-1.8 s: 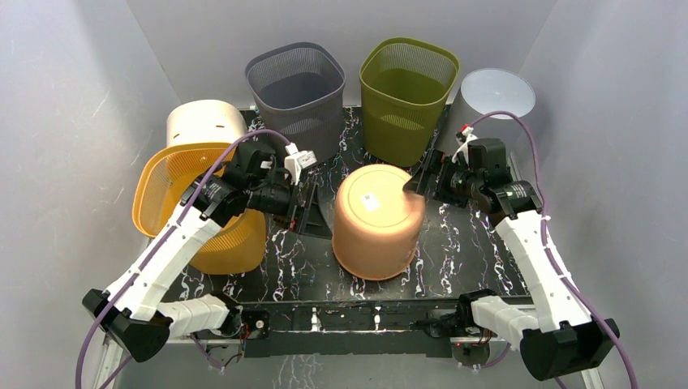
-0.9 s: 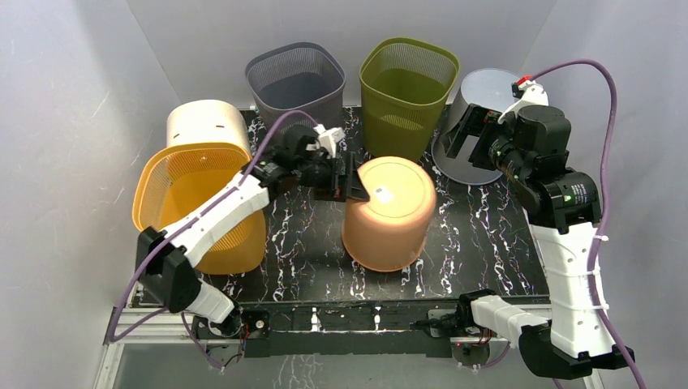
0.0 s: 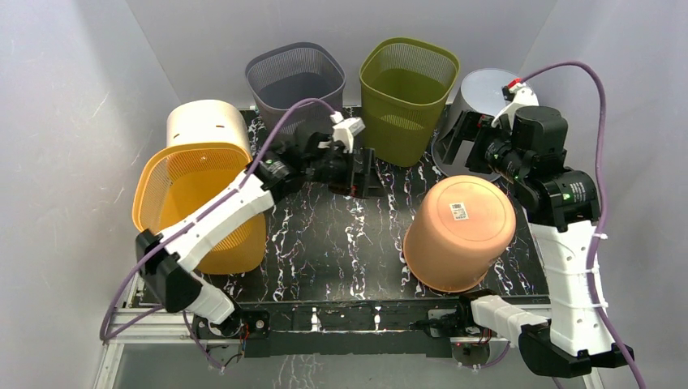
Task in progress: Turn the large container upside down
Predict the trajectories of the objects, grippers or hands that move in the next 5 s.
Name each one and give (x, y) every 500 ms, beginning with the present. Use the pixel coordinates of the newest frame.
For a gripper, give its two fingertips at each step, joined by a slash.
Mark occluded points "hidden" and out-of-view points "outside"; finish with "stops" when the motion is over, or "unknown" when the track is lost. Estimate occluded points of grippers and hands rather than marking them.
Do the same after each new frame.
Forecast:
peach round bucket: (459, 233) (459, 233) (473, 231) (497, 227) (513, 225) stops
robot's left gripper: (364, 191)/(388, 196) (324, 172)/(353, 172) (307, 161)/(339, 160) (307, 162)/(338, 161) (315, 173)/(345, 174) (321, 197)/(350, 200) (326, 220)/(353, 222) (328, 228)/(353, 228) stops
robot's right gripper: (434, 145)/(468, 151) (402, 180)/(428, 184) (352, 224)/(381, 218) (394, 220)/(429, 220) (436, 203)/(471, 210) (400, 176)/(431, 181) (380, 116)/(411, 119) (379, 79)/(412, 79) (382, 90)/(413, 88) (377, 98)/(405, 94) (390, 85)/(421, 87)

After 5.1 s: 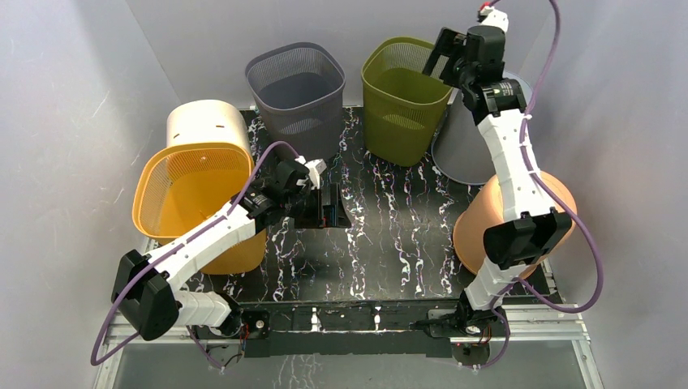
olive green mesh basket: (406, 100) (406, 100) (406, 100) (395, 115) (397, 144) (398, 164) (398, 167) (398, 167) (398, 167) (397, 160) (366, 174)
robot's left gripper: (325, 226)/(351, 226) (325, 227)/(351, 227) (325, 228)/(351, 227) (327, 221)/(353, 221) (326, 193)/(350, 198) (322, 178)/(349, 180) (298, 153)/(328, 148) (275, 137)/(305, 127) (276, 147)/(305, 137) (293, 160)/(320, 150) (293, 130)/(319, 125)
robot's right gripper: (429, 60)/(462, 71) (439, 71)/(465, 87) (440, 86)/(451, 93) (446, 100)/(446, 100) (449, 126)/(449, 126) (437, 137)/(467, 143) (404, 95)/(436, 94) (331, 155)/(362, 145) (345, 171)/(362, 165) (353, 160)/(354, 160) (341, 158)/(341, 158)

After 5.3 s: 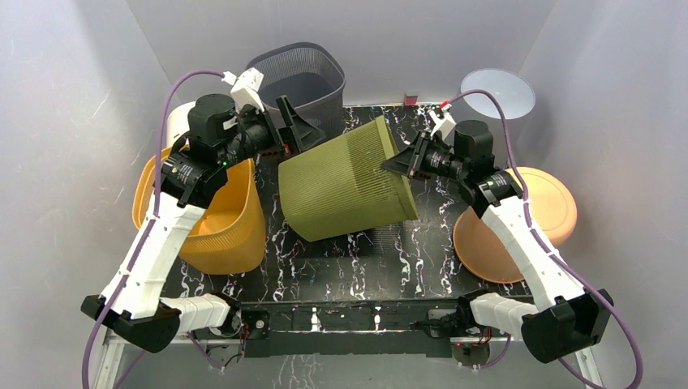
olive green mesh basket: (348, 183) (354, 193) (354, 193) (354, 191) (354, 191) (354, 191) (358, 190) (362, 188) (367, 187) (366, 181) (359, 178)
robot's left gripper: (298, 138)/(324, 133) (301, 161)/(328, 155) (293, 174)/(322, 169) (293, 184)/(322, 178) (293, 181)/(322, 176) (279, 173)/(310, 168) (282, 187)/(312, 184) (300, 189)/(327, 184) (309, 173)/(333, 164) (317, 153)/(339, 144) (333, 134)/(349, 127)
robot's right gripper: (384, 165)/(384, 165) (402, 188)/(408, 189) (401, 185)/(417, 188) (399, 178)/(416, 182) (399, 170)/(412, 173) (400, 164)/(409, 166) (405, 164)/(408, 165) (411, 165)/(414, 166) (422, 168)/(424, 169) (428, 168)/(430, 169) (420, 188)/(421, 189)

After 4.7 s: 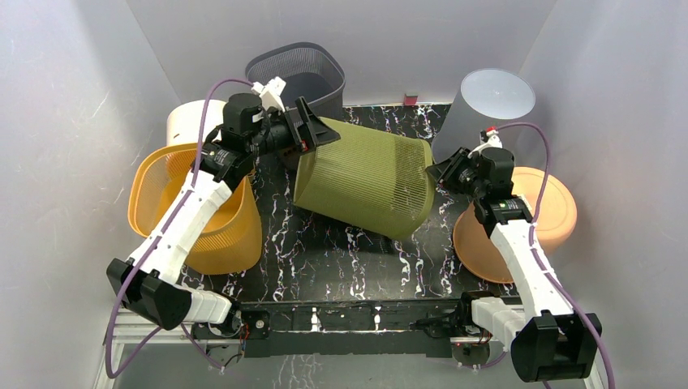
olive green mesh basket: (364, 177) (354, 179) (361, 182) (364, 183) (364, 183) (364, 183) (366, 181) (379, 172) (391, 161) stops
robot's left gripper: (320, 146)/(341, 137) (337, 137)/(352, 129) (335, 141)/(351, 134) (310, 155)/(335, 152) (305, 171)/(330, 172) (317, 188)/(341, 190) (329, 192)/(352, 195) (347, 179)/(370, 183) (355, 169)/(377, 172) (345, 160)/(368, 166) (340, 160)/(364, 166)
robot's right gripper: (428, 170)/(430, 171) (417, 205)/(418, 205) (416, 206)/(423, 209) (424, 164)/(443, 171) (422, 147)/(445, 151) (413, 145)/(434, 146) (414, 143)/(435, 145) (416, 147)/(437, 149) stops

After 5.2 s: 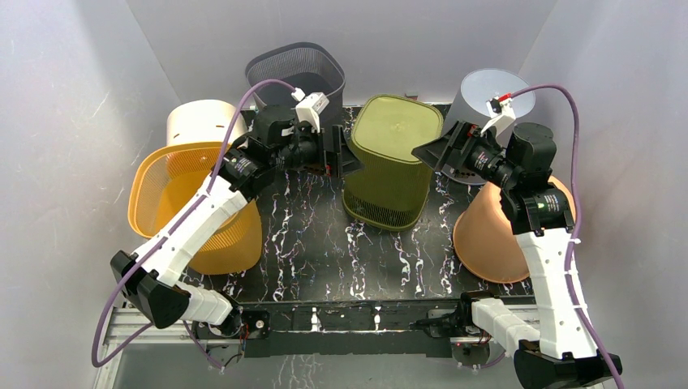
olive green mesh basket: (391, 161) (391, 161) (389, 156) (395, 132) (400, 119) stops
dark gray mesh basket: (298, 103) (298, 103) (298, 103) (298, 103) (298, 103) (298, 103) (298, 103) (298, 105) (295, 110) (291, 120) (304, 141)
robot's left gripper: (340, 160)/(364, 166) (325, 153)/(352, 158) (309, 148)/(338, 150) (299, 129)/(329, 130) (296, 98)/(328, 103) (297, 87)/(326, 99) (298, 100)/(325, 111) (303, 107)/(322, 115) (313, 113)/(315, 114) (316, 116)/(317, 117) (321, 138)/(322, 138)
robot's right gripper: (414, 149)/(437, 153) (401, 162)/(418, 167) (351, 179)/(370, 180) (376, 133)/(399, 141) (387, 135)/(411, 138) (401, 158)/(427, 163) (402, 161)/(429, 166) (400, 160)/(426, 166) (399, 162)/(424, 169) (391, 152)/(414, 162) (386, 137)/(409, 149)

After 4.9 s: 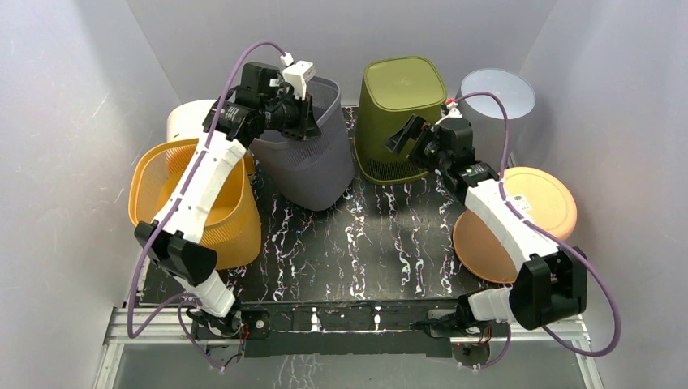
dark gray mesh basket: (303, 140) (310, 154) (363, 192) (394, 219) (382, 223) (369, 217) (362, 216) (362, 216) (364, 211) (375, 202) (398, 199)
robot's left gripper: (320, 132)/(321, 133) (328, 150)/(329, 151) (339, 154)/(340, 154) (367, 166)/(368, 167) (366, 178)/(367, 178) (338, 188)/(339, 187) (314, 183)/(323, 182) (298, 174)/(322, 175) (316, 179)/(318, 179) (317, 171)/(320, 171) (339, 171)/(339, 171)
robot's right gripper: (386, 141)/(409, 153) (382, 117)/(404, 129) (396, 128)/(419, 137) (428, 159)/(457, 172) (442, 172)/(475, 185) (431, 189)/(461, 202) (425, 204)/(453, 218) (413, 209)/(435, 224) (416, 212)/(427, 221) (420, 205)/(426, 210) (411, 149)/(416, 152)

